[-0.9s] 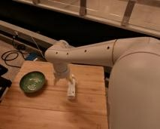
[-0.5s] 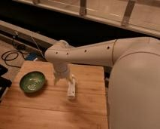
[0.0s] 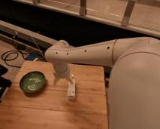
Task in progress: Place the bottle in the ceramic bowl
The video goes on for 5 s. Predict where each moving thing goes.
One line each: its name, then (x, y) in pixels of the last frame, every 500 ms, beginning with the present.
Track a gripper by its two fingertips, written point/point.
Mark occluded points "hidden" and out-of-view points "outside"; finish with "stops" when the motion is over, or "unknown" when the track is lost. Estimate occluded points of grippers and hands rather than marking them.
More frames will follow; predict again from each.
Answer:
robot's right gripper: (57, 84)/(72, 83) (57, 84)/(72, 83) (57, 84)/(72, 83) (56, 81)/(71, 78) (58, 81)/(73, 78) (59, 82)/(73, 79) (61, 88)/(75, 84) (62, 88)/(75, 85) (63, 89)/(76, 86) (63, 92)/(76, 89) (66, 94)/(78, 91)

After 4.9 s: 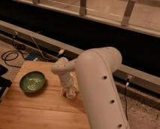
small white bottle: (72, 87) (71, 87) (68, 80) (64, 75) (60, 74) (55, 74) (41, 77) (31, 78) (31, 79) (32, 80) (34, 81)
robot's right gripper: (65, 94)/(77, 91) (70, 92)/(74, 91) (69, 86)/(70, 86) (59, 79)/(61, 78) (56, 78)/(57, 77) (55, 78)/(56, 78) (41, 80)/(42, 80) (31, 84)/(32, 83) (27, 88)/(37, 80) (25, 89)/(39, 78) (25, 89)/(39, 78)

